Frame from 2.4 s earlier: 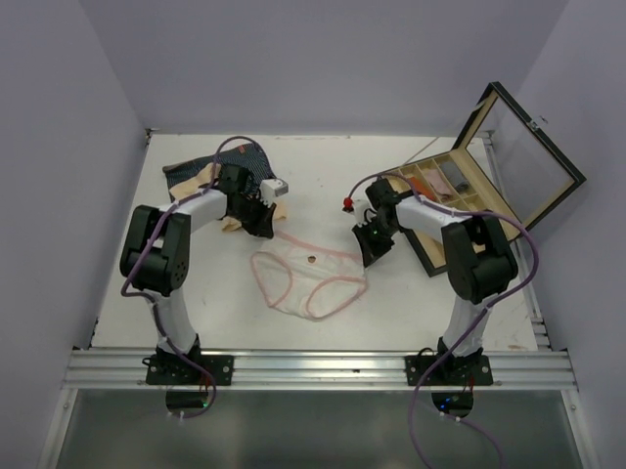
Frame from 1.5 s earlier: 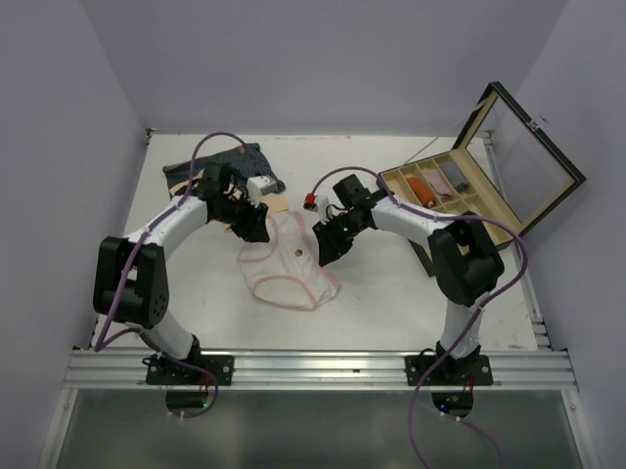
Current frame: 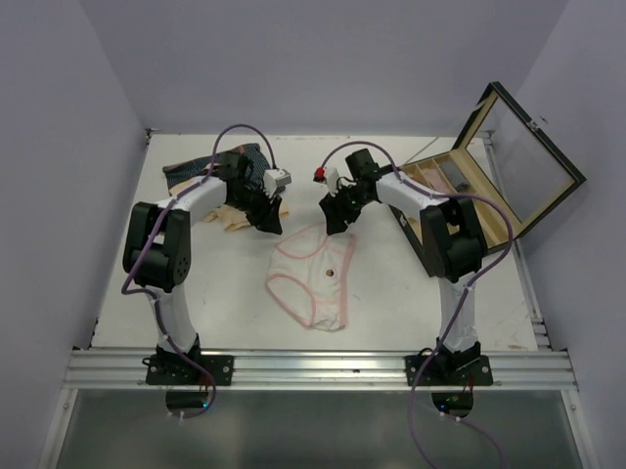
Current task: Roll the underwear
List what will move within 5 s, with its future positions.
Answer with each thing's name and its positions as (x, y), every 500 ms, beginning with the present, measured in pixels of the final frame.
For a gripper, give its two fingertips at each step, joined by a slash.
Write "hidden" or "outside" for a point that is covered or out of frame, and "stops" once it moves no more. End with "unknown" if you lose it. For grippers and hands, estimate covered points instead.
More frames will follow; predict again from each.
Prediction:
white underwear with pink trim: (313, 277) (312, 277) (312, 277) (311, 276) (313, 268) (313, 268) (313, 268) (313, 274) (313, 281) (313, 295) (314, 300)
robot's left gripper: (277, 226)/(282, 232) (274, 245)/(279, 252) (283, 253)/(287, 256) (281, 248)/(286, 251) (282, 211)/(288, 221) (294, 215)/(298, 226) (297, 224)/(297, 225) (290, 229)/(290, 229) (284, 246)/(284, 246) (281, 267)/(281, 267) (279, 279)/(279, 280)
robot's right gripper: (328, 232)/(336, 222) (332, 229)/(337, 219) (333, 235)/(336, 228) (332, 232)/(332, 232) (329, 222)/(329, 222) (328, 227)/(328, 226) (328, 226)/(328, 226) (328, 236)/(328, 236) (327, 255)/(327, 255) (327, 280)/(327, 280) (326, 305)/(326, 305)

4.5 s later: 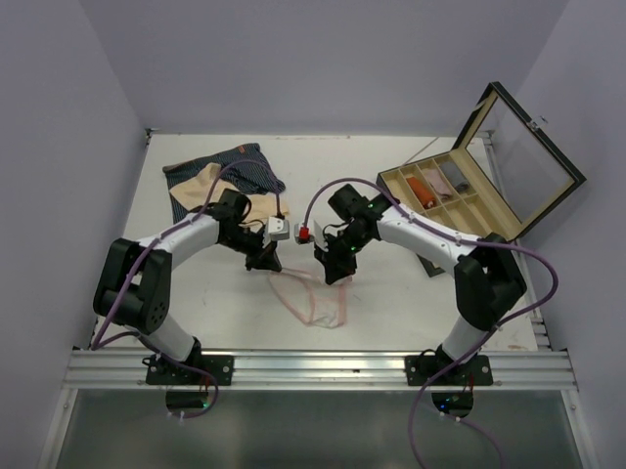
white underwear with pink trim: (313, 296) (314, 300) (314, 304) (315, 307) (300, 285) (289, 267) stops
robot's left gripper: (281, 269)/(281, 269) (279, 279)/(279, 280) (260, 248)/(264, 259) (260, 240)/(267, 250) (255, 233)/(261, 245) (276, 247)/(279, 257) (302, 269)/(302, 277) (303, 277)/(303, 281) (304, 277)/(304, 277) (306, 257)/(306, 257) (308, 253)/(308, 253)
robot's right gripper: (327, 282)/(327, 281) (326, 307)/(326, 306) (324, 315)/(324, 315) (319, 310)/(319, 304) (302, 288)/(303, 287) (308, 244)/(310, 244) (327, 268)/(327, 268) (328, 261)/(328, 261) (328, 263)/(328, 263) (325, 268)/(325, 268) (317, 261)/(317, 261)

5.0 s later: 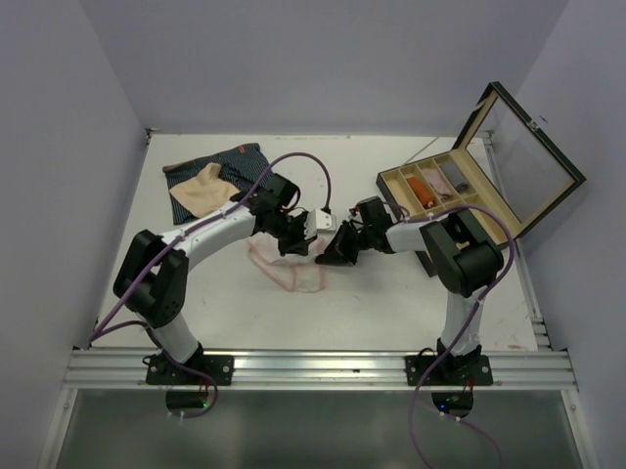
white underwear with pink trim: (290, 263) (290, 263) (290, 263) (291, 266) (292, 269) (293, 270) (293, 269) (295, 270) (299, 277) stops
robot's left gripper: (308, 253)/(308, 253) (308, 254)/(308, 254) (308, 254)/(308, 254) (310, 274)/(310, 274) (315, 274)/(315, 274) (313, 267)/(313, 267) (313, 264)/(313, 264) (316, 267)/(316, 267) (320, 284)/(320, 284) (323, 303)/(323, 303) (327, 282)/(328, 296)
robot's right gripper: (316, 260)/(316, 260) (310, 256)/(310, 256) (311, 256)/(311, 256) (311, 255)/(312, 256) (313, 257)/(313, 257) (317, 259)/(318, 260) (335, 261)/(335, 261) (340, 279)/(340, 279) (336, 285)/(336, 285) (337, 284)/(337, 284) (342, 231)/(342, 231)

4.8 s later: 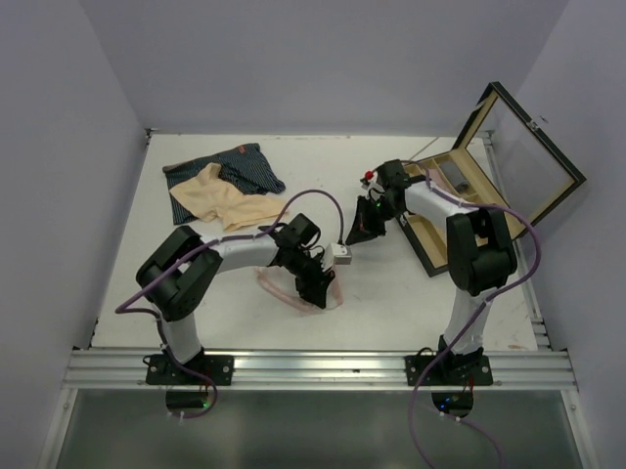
robot's left gripper: (324, 297)/(326, 305) (303, 230)/(306, 237) (272, 262)/(274, 263) (273, 241)/(276, 244) (271, 264)/(274, 265) (269, 259)/(271, 261) (263, 221)/(268, 227) (260, 238)/(263, 242) (261, 245)/(262, 246) (259, 249)/(259, 249) (254, 217)/(259, 227)
robot's right gripper: (346, 243)/(347, 243) (317, 224)/(321, 225) (319, 290)/(324, 291) (310, 272)/(317, 272) (312, 264)/(318, 265) (319, 251)/(324, 251) (324, 244)/(330, 239) (328, 256)/(333, 251) (331, 259)/(331, 259) (337, 266)/(337, 265) (328, 251)/(332, 245)

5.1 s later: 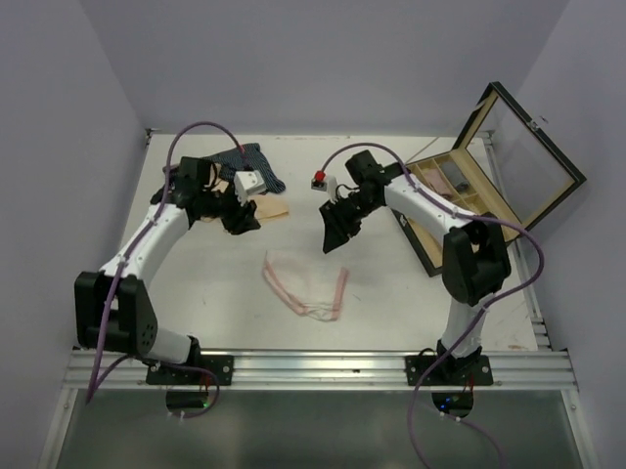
robot's left gripper: (255, 214)/(261, 226) (289, 282)/(288, 298) (307, 304)/(302, 320) (304, 309)/(304, 310) (309, 312)/(309, 312) (312, 297)/(312, 297) (319, 285)/(319, 285) (322, 276)/(322, 276) (319, 280)/(319, 280) (321, 275)/(320, 280) (322, 273)/(320, 280)
robot's right gripper: (323, 252)/(327, 248) (317, 303)/(321, 303) (315, 302)/(319, 303) (314, 285)/(317, 284) (323, 259)/(327, 258) (317, 276)/(319, 275) (317, 277)/(319, 277) (317, 279)/(319, 278) (315, 266)/(319, 264) (330, 253)/(334, 253) (329, 269)/(332, 269)

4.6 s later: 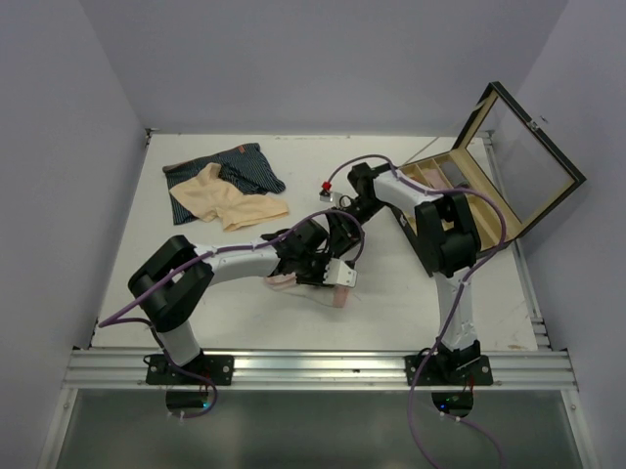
robot's left gripper: (322, 271)/(320, 281) (321, 273)/(320, 280) (321, 273)/(320, 280) (312, 258)/(311, 270) (277, 267)/(279, 275) (283, 277)/(284, 284) (281, 282)/(281, 282) (282, 268)/(284, 272) (266, 210)/(275, 229) (250, 254)/(256, 260) (286, 237)/(289, 240)
robot's right gripper: (329, 258)/(333, 258) (328, 275)/(331, 275) (337, 287)/(339, 286) (340, 287)/(341, 287) (336, 270)/(340, 266) (336, 285)/(338, 282) (341, 294)/(343, 291) (337, 297)/(339, 294) (330, 251)/(332, 247) (342, 276)/(344, 275) (329, 300)/(331, 298)

